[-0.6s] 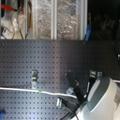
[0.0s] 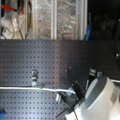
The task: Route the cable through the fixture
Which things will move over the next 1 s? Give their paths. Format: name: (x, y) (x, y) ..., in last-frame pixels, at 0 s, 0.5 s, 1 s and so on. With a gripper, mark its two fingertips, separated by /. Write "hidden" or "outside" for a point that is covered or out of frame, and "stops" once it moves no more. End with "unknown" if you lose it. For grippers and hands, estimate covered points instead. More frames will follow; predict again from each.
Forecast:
white cable with green tape: (55, 90) (53, 86) (48, 84)
robot gripper: (80, 97)/(82, 95) (76, 89)/(78, 87) (70, 79)/(72, 77)

